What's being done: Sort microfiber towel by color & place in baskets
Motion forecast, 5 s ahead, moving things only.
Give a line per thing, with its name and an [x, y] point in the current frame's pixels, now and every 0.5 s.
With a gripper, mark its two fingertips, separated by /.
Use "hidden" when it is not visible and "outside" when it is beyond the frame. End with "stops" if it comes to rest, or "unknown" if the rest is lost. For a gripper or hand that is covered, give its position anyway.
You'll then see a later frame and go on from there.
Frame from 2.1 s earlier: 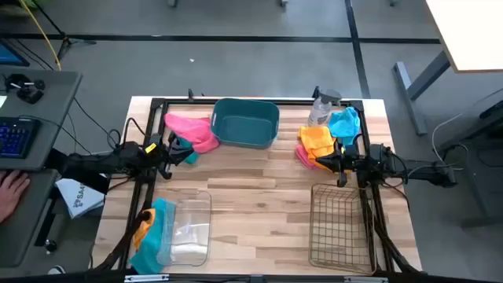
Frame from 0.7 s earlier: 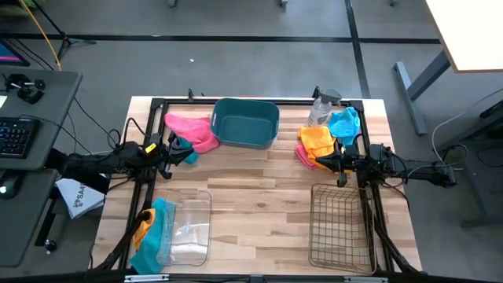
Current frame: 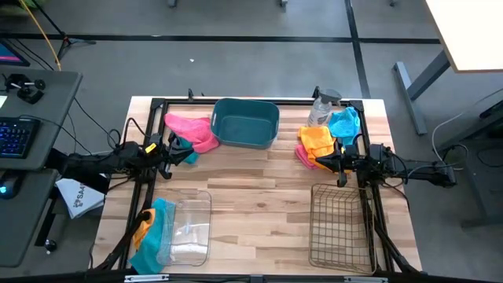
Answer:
robot's right gripper: [315, 160]/[315, 160] [315, 160]/[315, 160] [315, 160]/[315, 160] [315, 160]/[315, 160] [315, 160]/[315, 160] [315, 160]/[315, 160] [347, 131]/[347, 131] [303, 131]/[303, 131] [300, 146]/[307, 139] [307, 151]/[314, 143] [312, 147]/[313, 146]

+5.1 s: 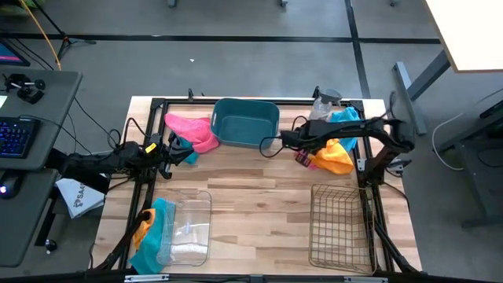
orange towel: [327, 152] [316, 174] [338, 197] [343, 211] [334, 222] [333, 228] stops
robot's left gripper: [194, 151]/[194, 151] [194, 150]/[194, 150] [194, 150]/[194, 150] [194, 151]/[194, 151] [194, 150]/[194, 150] [194, 150]/[194, 150] [194, 151]/[194, 151] [193, 150]/[193, 150] [163, 116]/[163, 116] [191, 142]/[190, 142] [169, 200]/[169, 205]
robot's right gripper: [314, 145]/[315, 144] [329, 157]/[329, 157] [377, 173]/[377, 173] [355, 206]/[355, 206] [340, 243]/[340, 243] [340, 247]/[343, 242] [302, 211]/[305, 203] [268, 163]/[269, 156] [267, 157]/[269, 152] [266, 145]/[269, 138] [267, 147]/[270, 139]

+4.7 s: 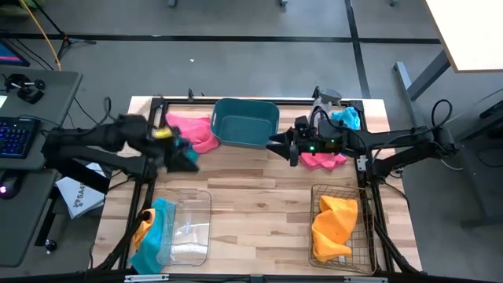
orange towel: [145, 229] [145, 229] [145, 229] [145, 229] [145, 229] [145, 228] [167, 182] [198, 143] [217, 128] [225, 124] [252, 129]
robot's left gripper: [198, 174]/[196, 176] [154, 200]/[156, 207] [147, 208]/[152, 215] [150, 217]/[156, 222] [149, 218]/[156, 222] [152, 215]/[152, 215] [166, 149]/[166, 149] [189, 108]/[189, 108] [230, 91]/[230, 91] [232, 89]/[232, 89] [218, 92]/[220, 96]
robot's right gripper: [266, 146]/[269, 138] [267, 148]/[270, 141] [269, 152]/[273, 144] [269, 151]/[274, 143] [270, 149]/[274, 141] [270, 149]/[274, 142] [267, 148]/[268, 141] [265, 138]/[263, 128] [236, 133]/[238, 117] [226, 120]/[231, 110] [257, 117]/[257, 117]

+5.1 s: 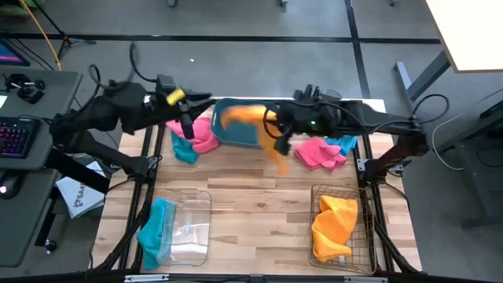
orange towel: [259, 130] [316, 189] [352, 234] [336, 233] stops
pink towel: [319, 154] [319, 154] [319, 154] [319, 154] [319, 154] [319, 154] [319, 154] [319, 154] [319, 154] [299, 152] [266, 126]
robot's left gripper: [211, 96]/[214, 101] [207, 97]/[213, 104] [216, 91]/[220, 98] [216, 92]/[220, 98] [216, 91]/[220, 99] [215, 94]/[219, 101] [214, 95]/[219, 102] [217, 101]/[221, 108] stops
robot's right gripper: [270, 121]/[270, 121] [321, 176]/[321, 176] [343, 208]/[343, 208] [324, 217]/[324, 217] [336, 227]/[336, 227] [349, 239]/[352, 228] [320, 175]/[331, 164] [307, 161]/[320, 156] [304, 163]/[315, 158] [293, 157]/[294, 157] [274, 128]/[274, 128]

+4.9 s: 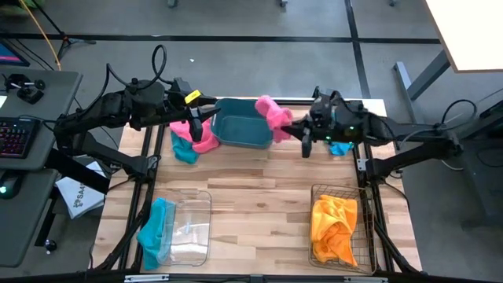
pink towel: [274, 118] [233, 160] [240, 162] [241, 162] [241, 161] [242, 161] [219, 169] [188, 205] [191, 224] stops
robot's left gripper: [216, 100]/[220, 107] [217, 104]/[221, 112] [228, 136]/[228, 146] [225, 148]/[221, 165] [240, 154]/[236, 171] [249, 151]/[245, 165] [225, 146]/[225, 147] [182, 198]/[182, 198] [194, 216]/[194, 218] [182, 219]/[182, 230] [203, 149]/[207, 160]
robot's right gripper: [281, 126]/[281, 126] [241, 162]/[241, 162] [242, 166]/[242, 166] [251, 160]/[251, 160] [250, 159]/[250, 159] [248, 161]/[248, 161] [247, 151]/[246, 144] [261, 136]/[263, 126] [263, 132]/[266, 121] stops

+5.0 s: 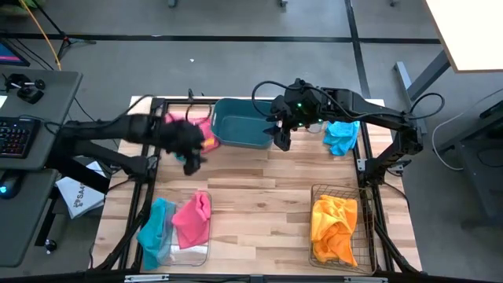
pink towel: [194, 131] [194, 131] [194, 131] [195, 130] [200, 135] [194, 184] [188, 217] [191, 226] stops
robot's left gripper: [203, 149]/[207, 160] [204, 142]/[206, 153] [203, 140]/[206, 150] [207, 143]/[208, 144] [194, 121]/[194, 121] [179, 159]/[179, 159] [182, 200]/[182, 200] [187, 226]/[187, 226] [188, 216]/[188, 219] [174, 213]/[173, 223] [157, 205]/[157, 215]

